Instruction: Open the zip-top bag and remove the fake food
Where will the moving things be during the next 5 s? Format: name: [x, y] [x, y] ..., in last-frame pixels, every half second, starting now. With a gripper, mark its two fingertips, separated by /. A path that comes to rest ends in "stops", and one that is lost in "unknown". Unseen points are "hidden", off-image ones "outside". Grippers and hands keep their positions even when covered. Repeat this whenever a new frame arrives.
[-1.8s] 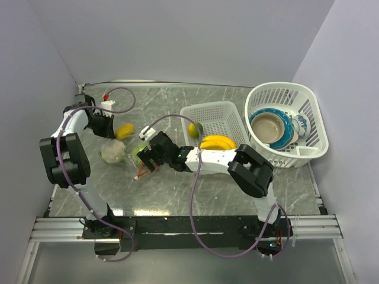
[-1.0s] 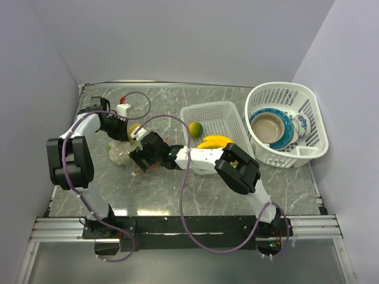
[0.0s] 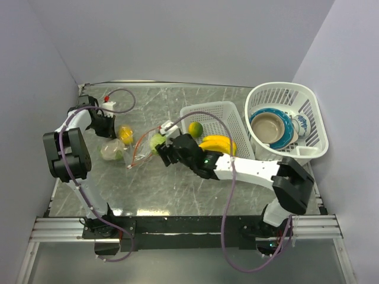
clear zip-top bag with orange zipper: [127, 146] [137, 150] [141, 153] [139, 154] [137, 154] [135, 153] [135, 154] [136, 153] [135, 149] [136, 151] [133, 151]
green fake cabbage: [159, 143] hidden [221, 124] [218, 128] stops
yellow fake mango: [126, 135] [140, 135] [146, 135] [144, 138] [142, 138] [142, 138] [144, 139] [145, 138] [147, 140] [151, 157] [146, 152]
white fake cauliflower: [113, 150] [122, 147] [127, 146] [122, 148] [121, 149] [122, 149] [125, 150] [128, 148] [129, 142] [135, 148] [127, 145]
robot's left gripper: [116, 138]/[116, 138] [122, 131]/[122, 131] [128, 129]/[128, 129] [124, 128]/[125, 128] [113, 132]/[130, 136] [122, 136]/[122, 136] [130, 127]/[130, 127] [126, 141]/[126, 141] [132, 122]/[132, 122] [130, 127]/[130, 127] [116, 138]/[116, 138]
robot's right gripper: [160, 152]/[172, 143] [206, 125]/[221, 125] [199, 127]/[219, 127] [173, 146]/[193, 139] [164, 166]/[181, 156] [162, 167]/[179, 158] [161, 168]/[179, 158] [161, 168]/[179, 158] [161, 170]/[178, 159] [161, 170]/[178, 160] [152, 171]/[169, 160]

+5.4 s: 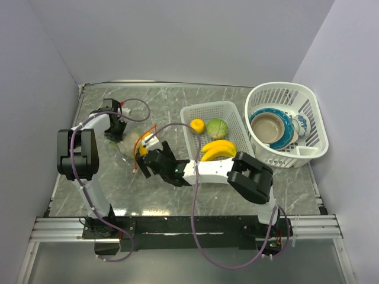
clear zip-top bag with orange zipper: [130, 147] [134, 147] [136, 148] [136, 149] [135, 150] [137, 150] [138, 149] [140, 149] [141, 149] [138, 149] [137, 149]
yellow fake mango: [145, 146] [148, 148] [149, 148] [150, 148] [152, 147] hidden [156, 145] [182, 132] [199, 134] [198, 142] [198, 142]
white fake cauliflower: [128, 144] [130, 146] [132, 147] stops
robot's right gripper: [146, 165]/[163, 155] [144, 148]/[161, 141] [147, 154]/[163, 147] [161, 156]/[178, 150] [153, 156]/[170, 148] [151, 153]/[166, 144] [155, 153]/[165, 147] [173, 141]/[185, 137] [201, 135]/[220, 135] [167, 153]/[184, 144] [149, 153]/[165, 143]

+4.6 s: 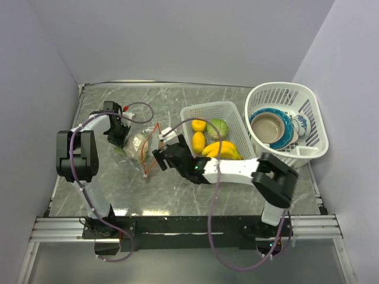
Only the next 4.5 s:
white fake cauliflower: [135, 146] [135, 147] [135, 148] [135, 150] [140, 152] [149, 153] [172, 139] [208, 126] [208, 137] [208, 137]
robot's left gripper: [123, 148]/[123, 148] [124, 147]/[124, 147] [124, 147]/[124, 147] [128, 148]/[128, 148] [130, 148]/[130, 148] [122, 145]/[122, 145] [119, 143]/[119, 143] [117, 129]/[123, 129] [110, 110]/[127, 110] [116, 120]/[132, 121]
robot's right gripper: [161, 156]/[177, 147] [148, 153]/[163, 142] [143, 157]/[157, 145] [133, 159]/[146, 146] [140, 156]/[147, 150] [154, 157]/[159, 153] [170, 155]/[177, 149] [213, 128]/[224, 127] [213, 128]/[233, 129] [217, 131]/[238, 132]

